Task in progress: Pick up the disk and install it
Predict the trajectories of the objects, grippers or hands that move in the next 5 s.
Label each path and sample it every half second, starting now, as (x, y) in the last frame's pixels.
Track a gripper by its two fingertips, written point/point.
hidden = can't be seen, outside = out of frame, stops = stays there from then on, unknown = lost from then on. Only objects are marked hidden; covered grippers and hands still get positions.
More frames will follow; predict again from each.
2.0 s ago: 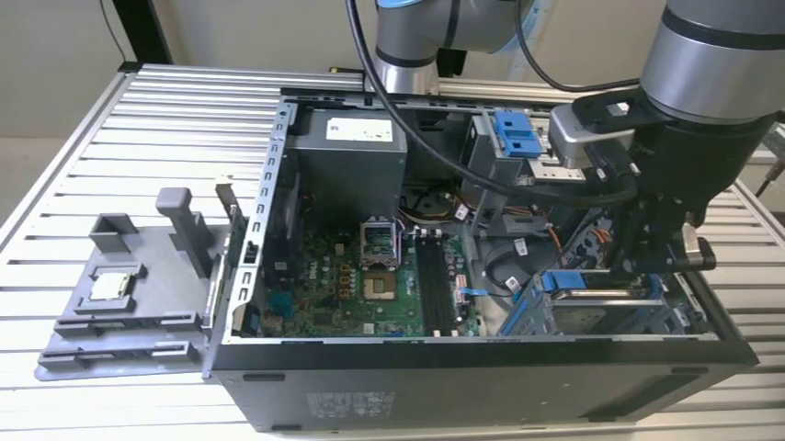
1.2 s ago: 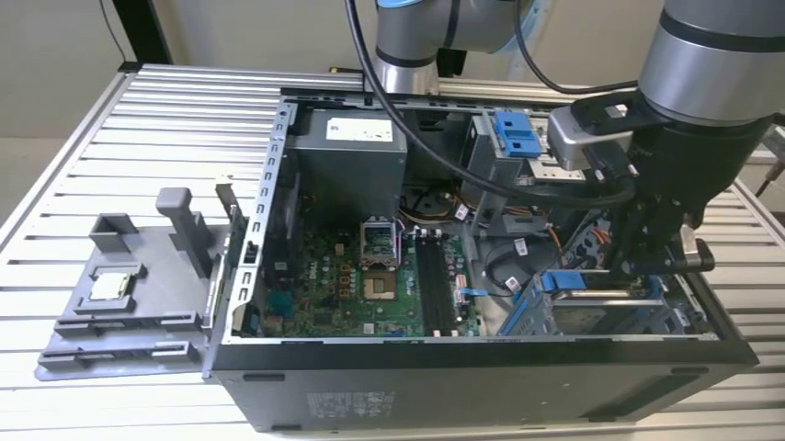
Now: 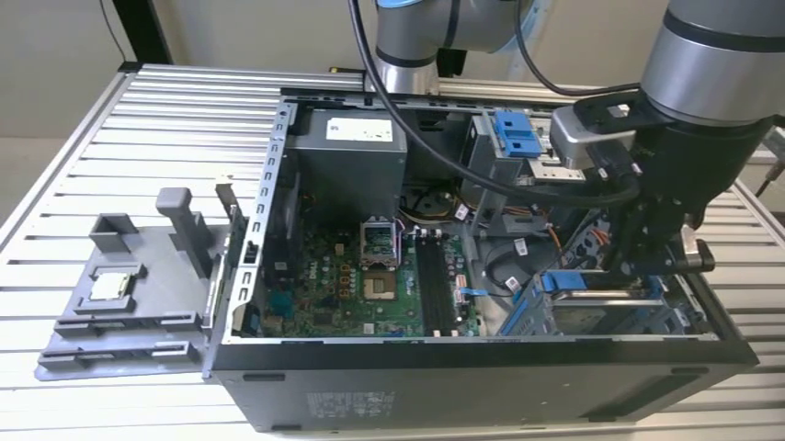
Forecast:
gripper: (623, 275)/(623, 275) (626, 275)/(626, 275) (624, 281)/(624, 281) (623, 281)/(623, 281) (623, 281)/(623, 281) (610, 236)/(652, 308) (619, 223)/(664, 296) (633, 246)/(650, 271) (639, 262)/(639, 262) (636, 266)/(636, 266) (634, 268)/(634, 268)

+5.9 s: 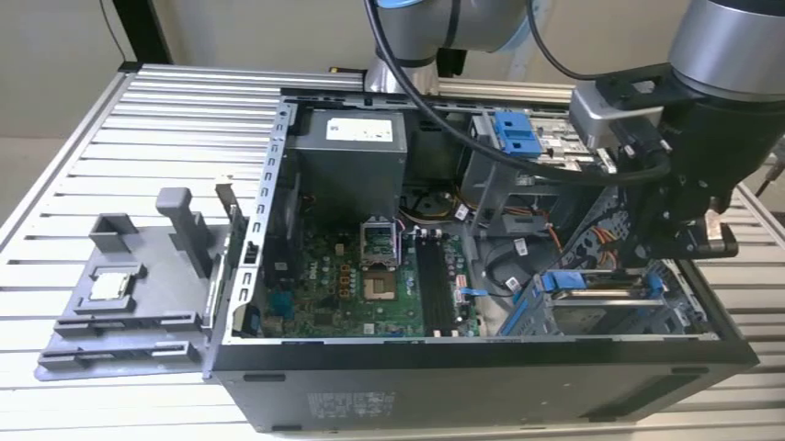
gripper: (638, 261)/(638, 261) (639, 259)/(639, 259) (640, 256)/(640, 256) (640, 255)/(640, 255) (640, 255)/(640, 255) (642, 252)/(642, 252) (644, 248)/(644, 248) (647, 246)/(647, 246) stops

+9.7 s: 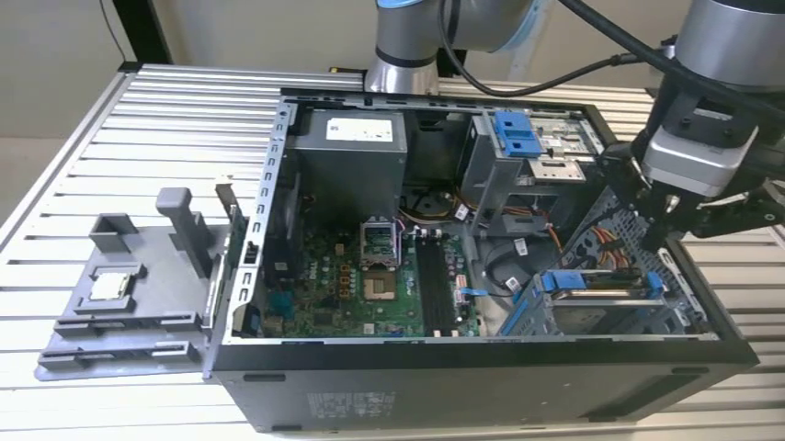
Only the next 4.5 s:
gripper: (658, 243)/(658, 243) (657, 243)/(657, 243) (613, 216)/(717, 254) (612, 213)/(715, 251) (615, 212)/(719, 248) (615, 211)/(718, 246) stops

